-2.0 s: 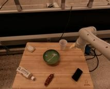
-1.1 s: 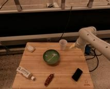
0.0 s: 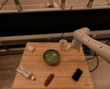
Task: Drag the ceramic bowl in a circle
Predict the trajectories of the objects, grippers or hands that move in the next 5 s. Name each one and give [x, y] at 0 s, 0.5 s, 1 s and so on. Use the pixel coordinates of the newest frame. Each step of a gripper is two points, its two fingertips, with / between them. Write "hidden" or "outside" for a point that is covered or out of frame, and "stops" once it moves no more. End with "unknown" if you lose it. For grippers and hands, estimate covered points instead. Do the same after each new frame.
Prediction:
robot's right gripper: [78, 54]/[67, 52] [76, 54]/[64, 53] [73, 55]/[61, 54] [67, 56]/[57, 56] [64, 57]/[54, 58] [64, 58]/[54, 59] [64, 58]/[54, 59] [64, 58]/[54, 59] [64, 58]/[54, 60] [64, 58]/[54, 60] [62, 59]/[55, 60]

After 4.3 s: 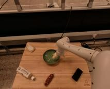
green ceramic bowl: [51, 57] [51, 58] [50, 59] [49, 60] [48, 61] [47, 61] [45, 60] [44, 60] [44, 60] [45, 59] [45, 59]
robot's right gripper: [64, 58]/[54, 60] [63, 59]/[54, 60] [61, 59]/[57, 60] [58, 60]/[57, 60] [58, 60]/[57, 60] [54, 59]/[53, 59] [52, 59]/[52, 59] [52, 58]/[51, 58] [52, 57]/[52, 57] [53, 56]/[52, 56] [53, 56]/[53, 56]

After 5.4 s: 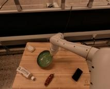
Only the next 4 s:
green ceramic bowl: [45, 59] [45, 59] [46, 60] [46, 60] [47, 59] [47, 59] [48, 59] stops
robot's right gripper: [53, 56]/[52, 56] [53, 56]/[52, 56] [53, 57]/[53, 57] [54, 57]/[53, 57] [54, 56]/[53, 56] [55, 56]/[54, 56] [56, 56]/[55, 56] [57, 56]/[56, 57] [57, 56]/[56, 56]

